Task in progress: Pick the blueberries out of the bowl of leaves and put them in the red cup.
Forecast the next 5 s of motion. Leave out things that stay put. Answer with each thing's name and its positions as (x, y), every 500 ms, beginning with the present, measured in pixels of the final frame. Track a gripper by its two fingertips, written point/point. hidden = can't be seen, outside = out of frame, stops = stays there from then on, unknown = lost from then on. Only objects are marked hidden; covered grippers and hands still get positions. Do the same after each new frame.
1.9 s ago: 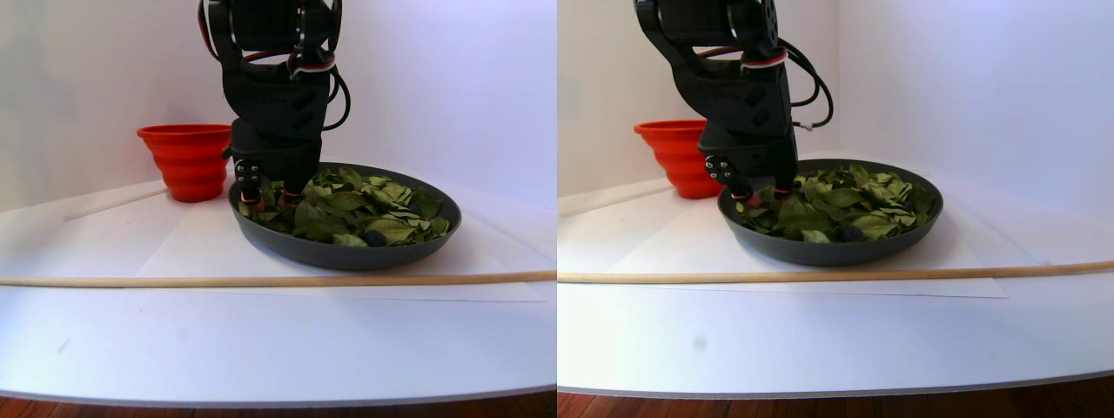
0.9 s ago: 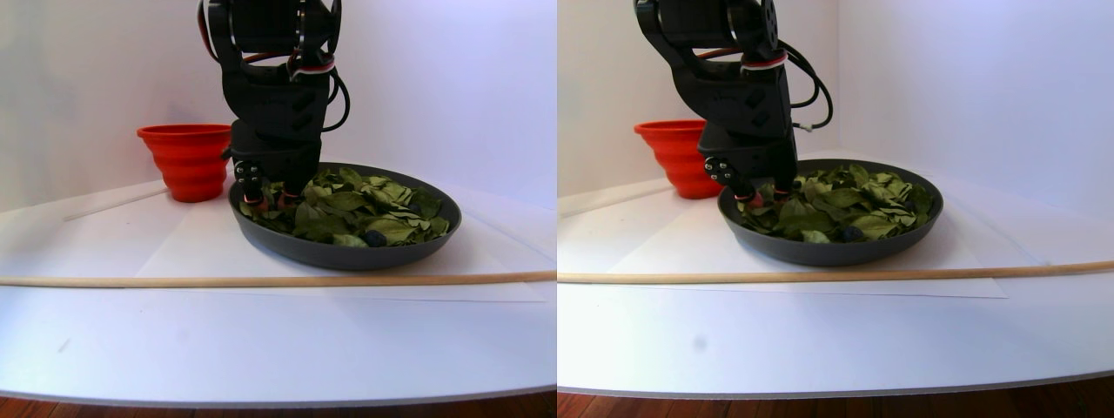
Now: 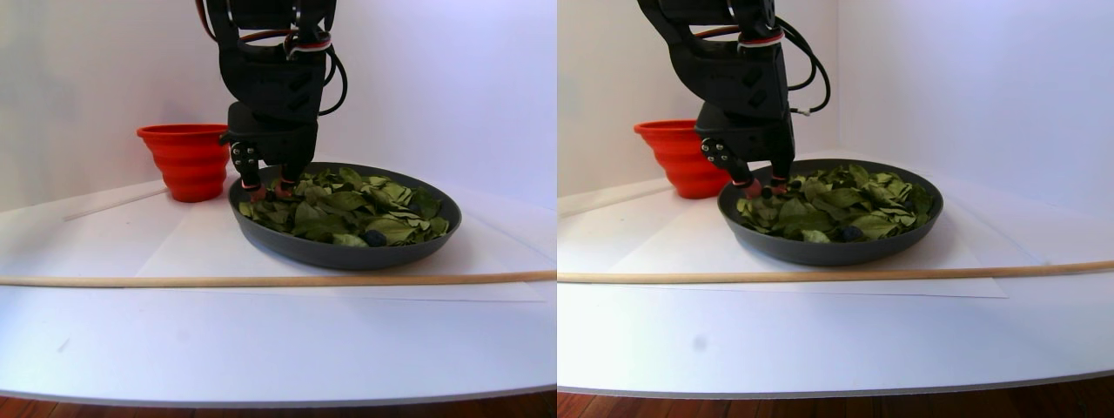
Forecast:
blueberry: (270, 195) (267, 181) (265, 166) (260, 152) (248, 138) (236, 124) (224, 112) (211, 104) hidden hidden hidden
black gripper with pink fingertips: (258, 197)/(282, 193) (256, 182)/(279, 178) (254, 167)/(276, 163) (250, 152)/(271, 149) (238, 138)/(258, 135) (226, 123)/(245, 121) (213, 110)/(233, 108) (201, 104)/(222, 102) (193, 105)/(218, 103) (187, 107)/(217, 105) (199, 110)/(229, 108)

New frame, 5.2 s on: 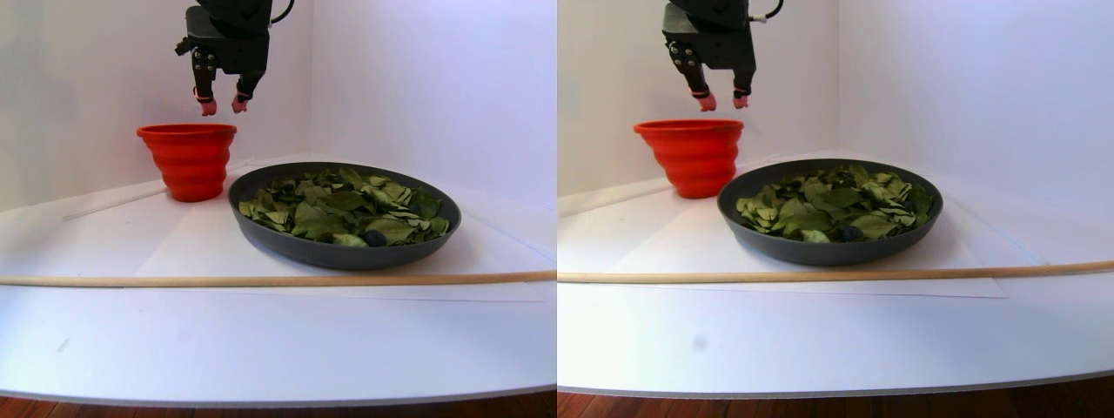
black gripper with pink fingertips: (209, 111)/(239, 110) (234, 111)/(262, 108) (252, 124)/(280, 120) (270, 140)/(296, 135) (277, 156)/(303, 152) (278, 164)/(304, 160) (278, 171)/(305, 167) (273, 174)/(301, 171) (271, 181)/(301, 178) stops

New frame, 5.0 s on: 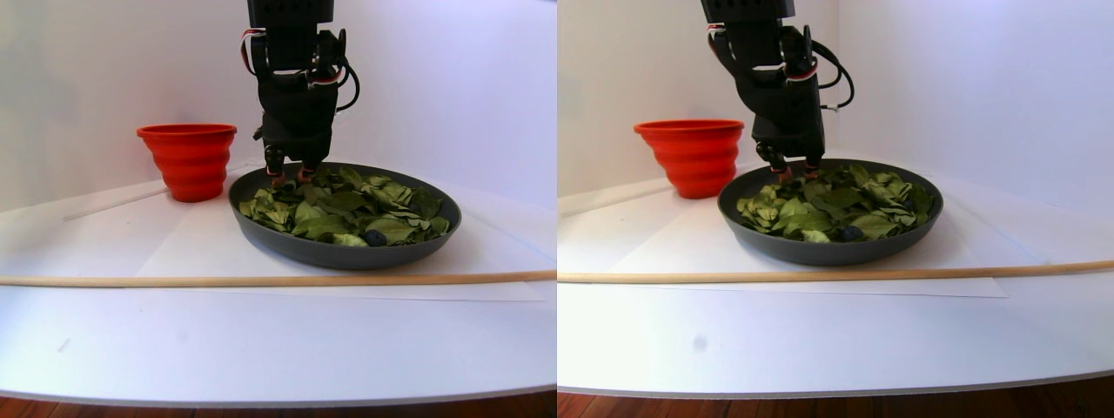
black gripper with pink fingertips: (278, 186)/(305, 183) (271, 188)/(298, 185) (275, 192)/(299, 188) (276, 192)/(299, 189) (278, 193)/(299, 190) (278, 190)/(299, 187) (277, 185)/(297, 182) (275, 180)/(296, 177) (275, 174)/(296, 171) (274, 169)/(295, 165) (272, 164)/(293, 160)

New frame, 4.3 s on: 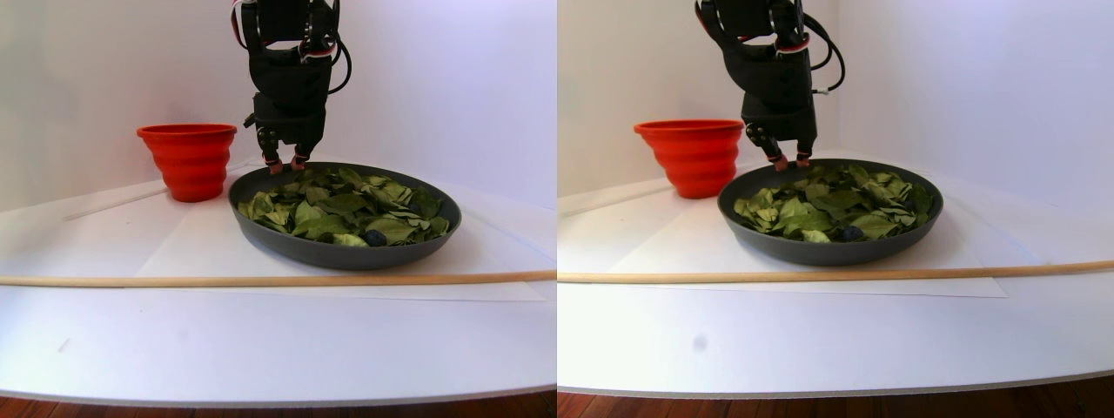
blueberry: (285, 169) (284, 164) (282, 159) (278, 152) (269, 137) (259, 122) (247, 107) (230, 101) (213, 101) (197, 101) (191, 101)
black gripper with pink fingertips: (275, 171)/(296, 167) (273, 166)/(294, 162) (271, 161)/(292, 157) (268, 154)/(289, 150) (258, 139)/(279, 135) (249, 124)/(270, 120) (236, 109)/(257, 107) (220, 101)/(241, 100) (202, 101)/(224, 100) (185, 100)/(207, 100) (178, 102)/(202, 102)

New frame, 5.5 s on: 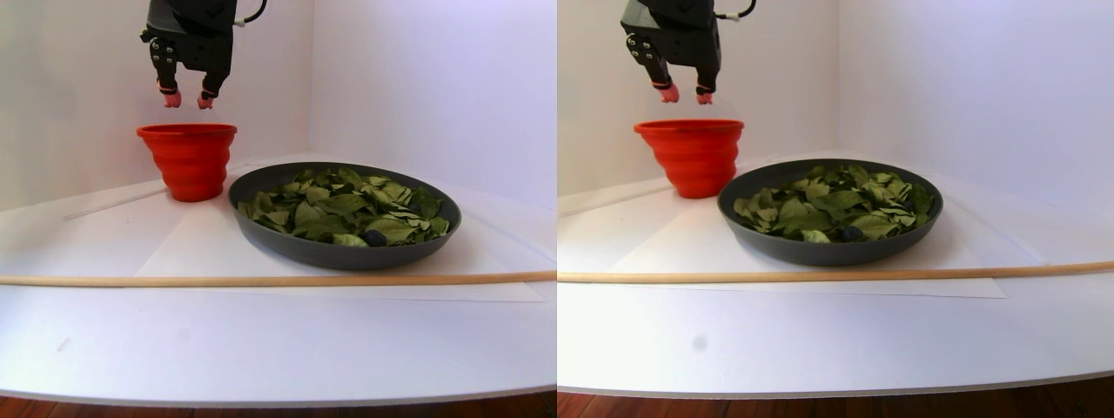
black gripper with pink fingertips: (174, 104)/(204, 106) (200, 111)/(230, 111) (228, 111)/(256, 110) (247, 116)/(276, 114) (263, 120)/(292, 117) (279, 123)/(307, 121) (294, 127)/(322, 124) (306, 142)/(334, 138) (312, 157)/(339, 152) (315, 165)/(341, 161) (316, 172)/(344, 168)

